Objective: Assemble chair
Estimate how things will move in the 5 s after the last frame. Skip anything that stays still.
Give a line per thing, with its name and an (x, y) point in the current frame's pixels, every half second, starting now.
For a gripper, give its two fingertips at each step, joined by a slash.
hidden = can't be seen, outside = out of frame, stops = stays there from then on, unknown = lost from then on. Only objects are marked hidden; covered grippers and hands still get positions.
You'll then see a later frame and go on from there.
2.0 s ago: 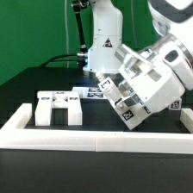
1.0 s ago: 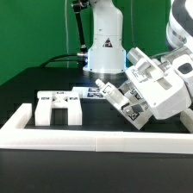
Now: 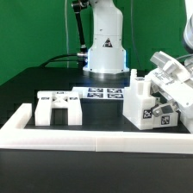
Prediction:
white chair seat with pegs: (144, 106) (145, 106) (146, 105) (149, 103) (143, 104) (133, 107) (128, 109) stops
gripper: (152, 112)/(141, 99) (159, 109)/(147, 96) (163, 97)/(151, 86) (167, 90)/(154, 81) (165, 94)/(152, 84) (147, 103)/(135, 90) (158, 107)/(146, 95) (169, 106)/(155, 94) (175, 107)/(159, 96) (175, 103)/(158, 94) (168, 103)/(151, 93)

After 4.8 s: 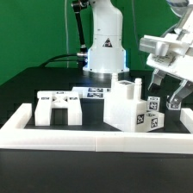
gripper: (173, 102)/(156, 93) (160, 104)/(144, 94) (158, 104)/(146, 94) (154, 80)/(143, 73) (156, 75)/(144, 68) (115, 65)/(109, 58) (96, 66)/(92, 58) (63, 72)/(67, 63) (59, 72)/(63, 63) (55, 72)/(63, 64) (49, 71)/(68, 69)

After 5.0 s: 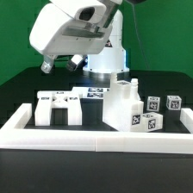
gripper: (49, 71)/(68, 69) (44, 76)/(71, 78) (49, 79)/(78, 82) (40, 79)/(69, 79) (40, 82)/(69, 82) (37, 83)/(67, 82) (34, 82)/(63, 83) (44, 85)/(73, 86) (50, 86)/(78, 87) (57, 88)/(85, 88) (58, 89)/(86, 88)

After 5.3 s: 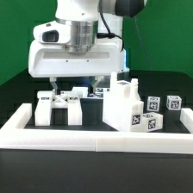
white chair backrest frame: (59, 106) (59, 106) (59, 106) (59, 106) (59, 106) (59, 106) (60, 102) (64, 89) (67, 77) (71, 67) (72, 65)
gripper: (59, 93)/(87, 92) (60, 103)/(87, 102) (60, 107)/(87, 105) (61, 108)/(87, 107) (61, 111)/(87, 110) (68, 111)/(80, 110) (69, 109)/(81, 108) (75, 90)/(87, 89) (76, 86)/(89, 85) (80, 74)/(92, 73) (83, 67)/(96, 66)

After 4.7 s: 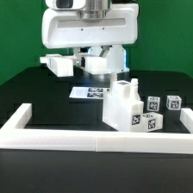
white chair backrest frame: (72, 63) (71, 65) (71, 66) (70, 67) (78, 63) (80, 64) (81, 64) (82, 64) (82, 64) (84, 62) (85, 58)
gripper: (83, 66)/(96, 65) (83, 68)/(96, 67) (85, 67)/(96, 64) (86, 68)/(94, 65) (95, 63)/(101, 60) (98, 64)/(103, 61) (106, 63)/(110, 61) (99, 64)/(103, 61) (100, 65)/(103, 62) (103, 65)/(106, 62) (104, 59)/(107, 56)

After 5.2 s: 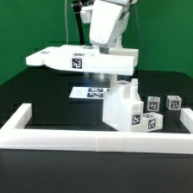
white chair backrest frame: (84, 58) (89, 61) (93, 62) (95, 63) (98, 64) (100, 65) (101, 65) (104, 66) (106, 67) (108, 69) (109, 70)
gripper: (104, 59)/(106, 56) (105, 60)/(106, 56) (106, 61)/(103, 56) (109, 60)/(104, 56) (111, 62)/(106, 58) (112, 61)/(106, 59) (114, 63)/(108, 61) (114, 64)/(107, 62) (116, 65)/(109, 62) (115, 67)/(108, 64) (119, 68)/(112, 65)

